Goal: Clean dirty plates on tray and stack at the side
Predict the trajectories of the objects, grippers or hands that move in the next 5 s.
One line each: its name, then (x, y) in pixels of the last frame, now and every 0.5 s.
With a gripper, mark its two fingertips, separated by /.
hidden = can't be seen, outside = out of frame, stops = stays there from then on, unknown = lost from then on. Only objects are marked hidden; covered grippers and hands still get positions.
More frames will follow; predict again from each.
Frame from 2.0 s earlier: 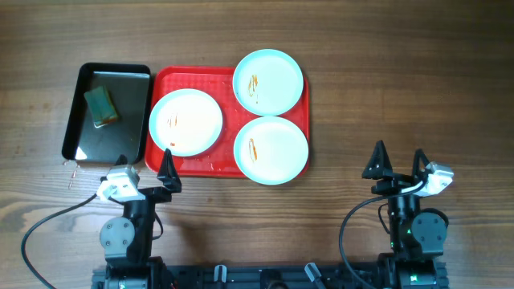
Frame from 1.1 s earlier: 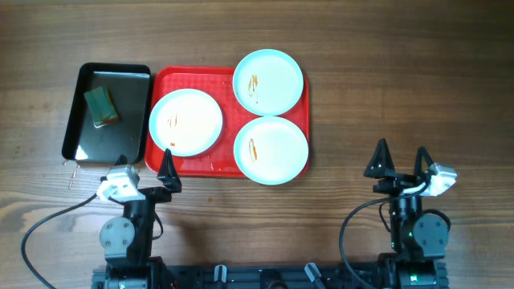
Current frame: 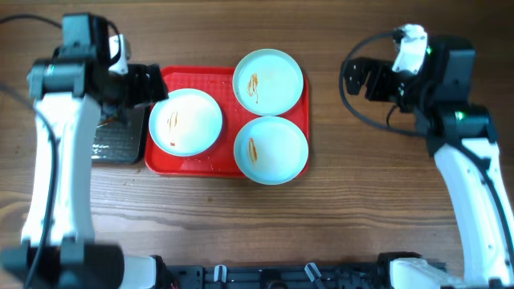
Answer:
green sponge: (101, 107) (101, 107) (101, 107) (101, 107) (101, 107) (101, 107) (101, 108) (108, 101) (118, 90) (145, 87) (184, 120)
robot's left gripper: (123, 102)/(165, 90) (90, 102)/(125, 78) (78, 106)/(114, 82) (86, 114)/(120, 92) (95, 107)/(123, 94) (93, 113)/(123, 100) (90, 107)/(109, 96) (108, 107)/(108, 107) (120, 85)/(120, 85) (143, 81)/(143, 81) (184, 118)/(184, 118)
robot's right gripper: (343, 65)/(380, 68) (239, 77)/(259, 75) (211, 112)/(223, 112) (221, 117)/(221, 117) (221, 116)/(221, 116) (219, 115)/(219, 115) (217, 114)/(218, 114) (217, 113)/(217, 113) (219, 109)/(224, 110) stops

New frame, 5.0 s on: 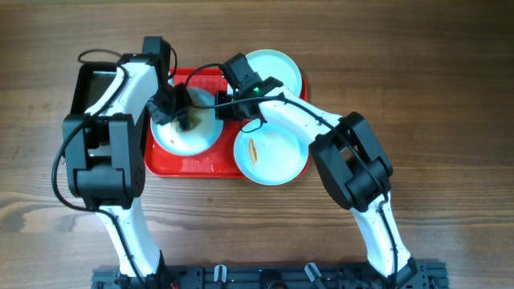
green sponge: (184, 120) (179, 114) (177, 106) (177, 103) (170, 119) (171, 115) (158, 128) (127, 117) (96, 107) (87, 105) (86, 105)
light blue plate: (187, 121) (187, 108) (186, 100) (186, 103) (185, 113) (183, 111) (184, 115) (184, 111) (184, 107) (159, 96) (153, 75)
robot's left gripper: (184, 118)/(184, 118) (176, 123)/(177, 123) (175, 107)/(175, 107) (172, 90)/(172, 90) (181, 123)/(181, 123) (171, 99)/(171, 99) (186, 120)/(187, 120) (165, 77)/(165, 77) (96, 95)/(96, 95) (82, 100)/(83, 99) (82, 98)/(82, 98)
robot's right gripper: (221, 111)/(221, 111) (220, 111)/(220, 111) (217, 103)/(221, 104) (220, 103)/(220, 103) (219, 105)/(219, 105) (219, 104)/(219, 105) (219, 105)/(220, 105) (216, 104)/(220, 105) (222, 109)/(222, 109) (192, 82)/(192, 82) (190, 58)/(191, 58)

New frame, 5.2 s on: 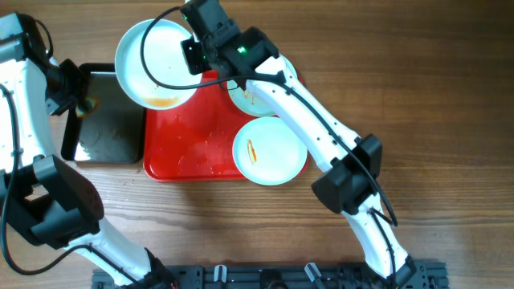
green sponge: (86, 105) (86, 105) (86, 105) (86, 105) (86, 105) (86, 105) (86, 105) (86, 105) (86, 105) (87, 104) (99, 102)
light blue plate: (158, 64) (187, 68) (212, 70) (227, 72) (287, 64) (363, 98) (371, 112) stops
light blue plate: (270, 151) (270, 151) (270, 151) (270, 151) (270, 151) (270, 151) (270, 151) (270, 151) (268, 153) (250, 150) (219, 136)
robot's left gripper: (82, 98)/(82, 98) (82, 99)/(82, 99) (82, 99)/(82, 99) (82, 99)/(82, 99) (82, 99)/(82, 99) (83, 100)/(83, 100) (83, 100)/(83, 100) (83, 100)/(83, 99) (83, 100)/(83, 99) (84, 99)/(84, 99) (90, 91)/(90, 91)
robot's right gripper: (196, 49)/(196, 49) (204, 34)/(204, 34) (249, 59)/(250, 58) (226, 72)/(226, 72) (326, 43)/(326, 43) (410, 106)/(411, 106) (416, 107)/(435, 114) (312, 137)/(330, 137) (297, 150)/(308, 151) (272, 133)/(273, 133) (254, 125)/(266, 126)

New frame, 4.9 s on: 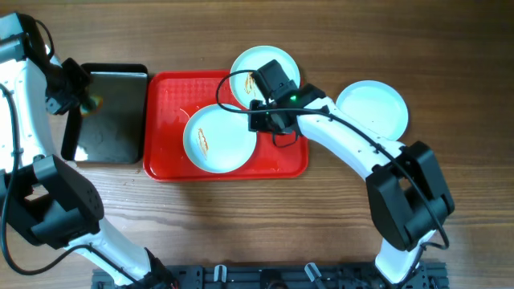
green sponge: (90, 103) (135, 101) (181, 100) (189, 125) (199, 141) (215, 118) (191, 132) (195, 130) (200, 127) (204, 124) (175, 143)
light blue plate: (220, 138) (214, 130) (209, 122) (207, 127) (205, 130) (206, 119) (200, 120) (197, 121) (194, 123) (190, 125) (186, 141)
robot's left gripper: (87, 96)/(87, 96) (111, 80)/(112, 80) (176, 91)/(176, 91) (193, 114)/(193, 114) (193, 136)/(193, 136) (215, 112)/(215, 112) (189, 128)/(189, 128) (192, 89)/(192, 89) (207, 118)/(207, 118) (202, 120)/(202, 120) (172, 135)/(172, 135)
robot's right gripper: (251, 122)/(265, 124) (248, 129)/(250, 129) (243, 125)/(243, 125) (240, 125)/(241, 126) (238, 126)/(238, 126) (240, 122)/(241, 122) (236, 124)/(236, 124) (236, 124)/(236, 124) (234, 121)/(241, 122) (225, 125)/(225, 125) (219, 131)/(219, 131)

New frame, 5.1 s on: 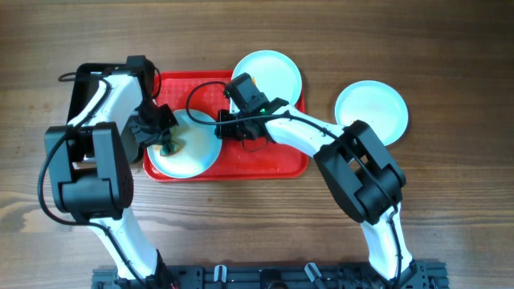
green sponge: (169, 147) (188, 134) (168, 104) (146, 92) (144, 92) (144, 92) (126, 91) (110, 109) (112, 118) stops
light blue plate: (185, 144) (188, 136) (192, 125) (210, 121) (232, 119) (234, 96) (221, 107) (207, 127) (205, 132) stops
robot's left gripper: (168, 143)/(168, 143) (195, 134)/(195, 134) (170, 85)/(170, 85) (142, 83)/(143, 83) (142, 83)/(142, 83) (142, 83)/(142, 83) (120, 81)/(121, 81) (107, 102)/(107, 102) (114, 116)/(114, 116) (106, 121)/(138, 107) (104, 107)/(126, 97)
robot's right gripper: (219, 132)/(219, 132) (222, 129)/(223, 129) (226, 120)/(231, 121) (234, 121)/(234, 121) (267, 99)/(267, 99) (249, 79)/(250, 79) (240, 83)/(240, 83) (232, 107)/(232, 107) stops

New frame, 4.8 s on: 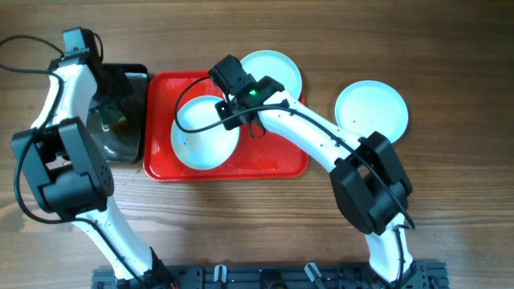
green sponge: (113, 117) (117, 113) (115, 119) (116, 119) (116, 119) (117, 119) (162, 112) (201, 132) (201, 132) hidden hidden
light blue plate: (205, 132) (205, 132) (205, 132) (205, 132) (205, 132) (205, 132) (212, 119) (222, 123) (221, 122) (215, 122) (219, 120)
light blue plate: (267, 83) (267, 83) (267, 83) (267, 83) (267, 83) (267, 83) (267, 83) (280, 74) (299, 62) stops
robot's left gripper: (96, 106)/(126, 92) (114, 101)/(114, 100) (116, 118)/(128, 113) (109, 123)/(134, 111) (112, 117)/(134, 106) (124, 112)/(124, 112) (181, 109)/(181, 109) (208, 128)/(208, 128) (202, 130)/(202, 130) (182, 96)/(182, 96) (173, 90)/(178, 88)
robot's right gripper: (233, 111)/(234, 111) (233, 111)/(234, 111) (233, 111)/(234, 111) (233, 111)/(234, 111) (233, 111)/(234, 111) (233, 111)/(233, 110) (243, 98)/(243, 98) (248, 99)/(248, 99) (244, 113)/(257, 111) (247, 117)/(248, 117) (246, 119)/(246, 119)

